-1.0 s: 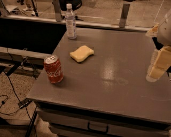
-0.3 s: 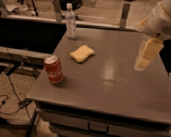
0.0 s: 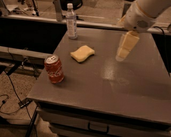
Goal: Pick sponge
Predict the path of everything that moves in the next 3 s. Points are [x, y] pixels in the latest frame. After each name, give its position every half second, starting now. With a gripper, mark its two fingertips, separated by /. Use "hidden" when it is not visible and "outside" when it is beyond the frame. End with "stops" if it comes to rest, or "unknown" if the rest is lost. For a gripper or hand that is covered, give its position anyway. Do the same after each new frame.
yellow sponge: [82, 54] [82, 54] [82, 54] [81, 54] [80, 54] [84, 49] [87, 44]
robot gripper: [119, 59]/[117, 24] [98, 56]/[96, 27] [87, 58]/[86, 33] [81, 62]/[80, 40] [75, 66]/[75, 48] [78, 58]/[77, 45] [81, 50]/[80, 42]

